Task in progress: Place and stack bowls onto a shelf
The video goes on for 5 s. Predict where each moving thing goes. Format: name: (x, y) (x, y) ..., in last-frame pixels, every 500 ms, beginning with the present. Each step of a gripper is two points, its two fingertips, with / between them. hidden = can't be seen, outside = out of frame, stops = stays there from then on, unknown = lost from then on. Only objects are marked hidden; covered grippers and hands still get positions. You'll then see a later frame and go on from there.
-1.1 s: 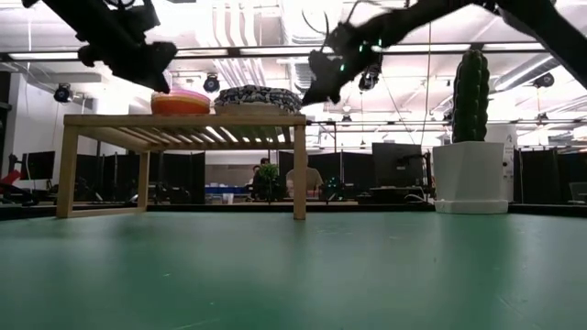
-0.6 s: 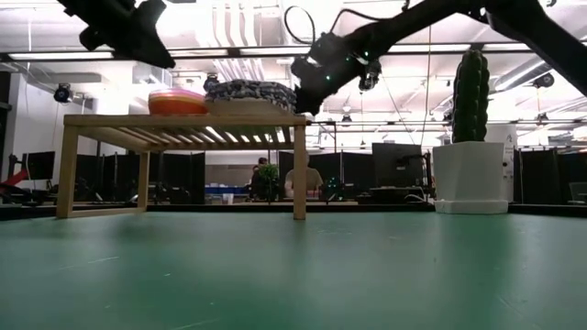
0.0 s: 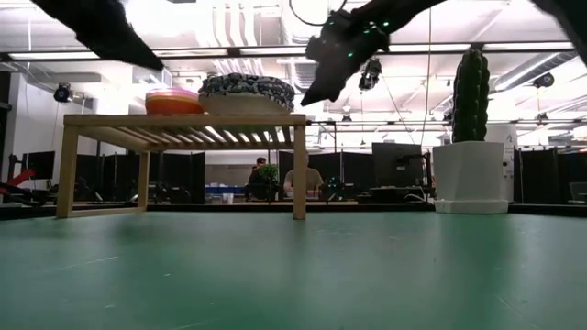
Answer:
robot's left gripper: (163, 69)/(163, 67) (148, 61)/(142, 56) (129, 41)/(123, 34) (134, 44)/(128, 37) (135, 51)/(130, 44) (135, 36)/(130, 28) (137, 41)/(132, 33) stops
robot's right gripper: (302, 101)/(302, 101) (347, 72)/(346, 72) (391, 80)/(391, 80) (418, 91)/(418, 91) (441, 91)/(441, 91) (461, 76)/(461, 76) (486, 81)/(486, 81) (481, 106)/(481, 106) stops

